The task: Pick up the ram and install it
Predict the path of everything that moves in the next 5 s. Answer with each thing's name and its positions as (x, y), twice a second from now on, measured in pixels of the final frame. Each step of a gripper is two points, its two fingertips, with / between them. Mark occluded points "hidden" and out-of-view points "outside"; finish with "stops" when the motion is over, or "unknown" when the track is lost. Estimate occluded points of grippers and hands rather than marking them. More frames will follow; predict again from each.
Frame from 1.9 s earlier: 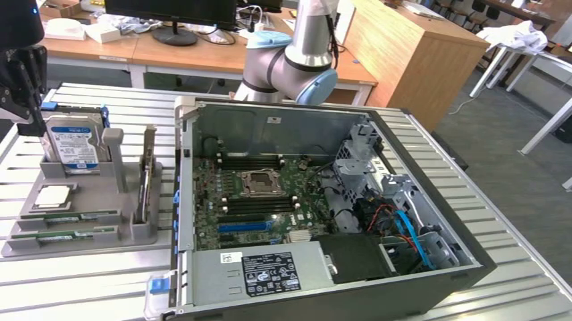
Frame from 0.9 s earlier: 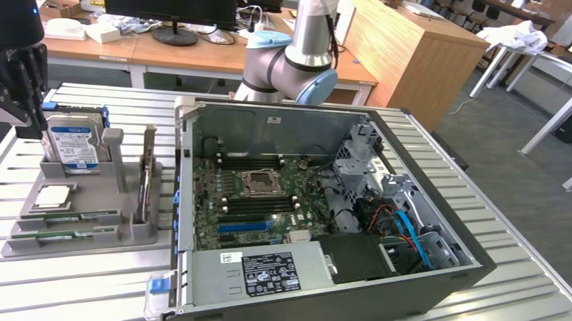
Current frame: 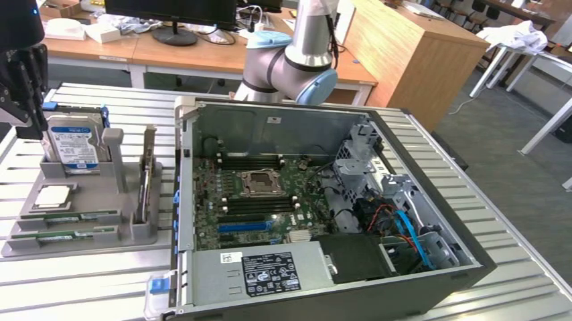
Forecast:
gripper: (38, 131)/(34, 138) (39, 129)/(33, 139) (40, 130)/(34, 141) (42, 135)/(36, 146) (44, 141)/(38, 152) (46, 146)/(40, 157) (48, 151)/(42, 162) (49, 155)/(44, 166) (50, 158)/(45, 169) (52, 161)/(46, 172) (53, 164)/(48, 176)

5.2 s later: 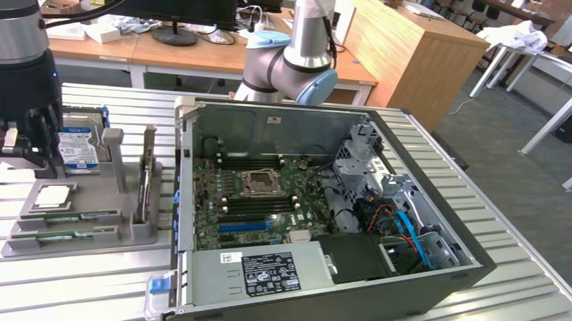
gripper: (53, 166)/(48, 177) (55, 169)/(50, 180) (56, 172)/(51, 183) (57, 175)/(52, 186) (58, 177)/(53, 188) (59, 180)/(54, 191) (59, 180)/(54, 191) (58, 182)/(53, 194) (56, 186)/(52, 198) (55, 190)/(50, 202) (54, 193)/(49, 204)

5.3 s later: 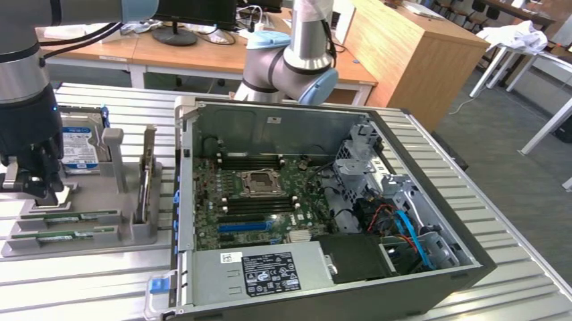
gripper: (54, 193)/(49, 204) (55, 195)/(50, 207) (60, 208)/(55, 220) (60, 209)/(55, 221) (61, 211)/(57, 223) (61, 212)/(57, 224) (61, 214)/(56, 226) (60, 215)/(56, 226) (64, 214)/(59, 226) (69, 214)/(65, 226) (73, 214)/(69, 226)

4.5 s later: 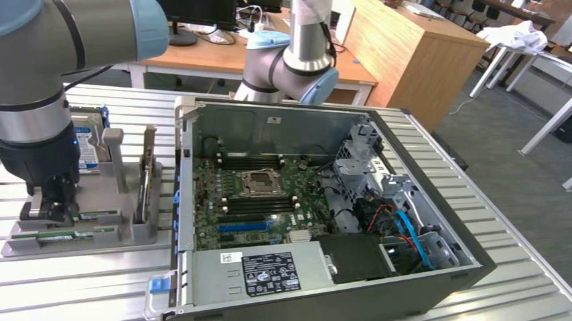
gripper: (69, 214)/(65, 226) (73, 214)/(69, 226) (74, 214)/(70, 226) (75, 216)/(71, 228) (75, 218)/(71, 230) (76, 220)/(72, 232) stops

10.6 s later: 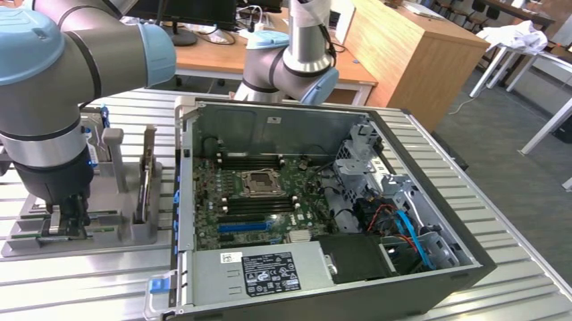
gripper: (81, 227)/(78, 239) (81, 227)/(78, 239) (81, 228)/(78, 239) (80, 230)/(78, 237) (80, 230)/(78, 237) (79, 233)/(79, 234) (79, 233)/(79, 234) (79, 233)/(79, 234) (79, 232)/(79, 233) (79, 230)/(78, 231) (78, 227)/(77, 228)

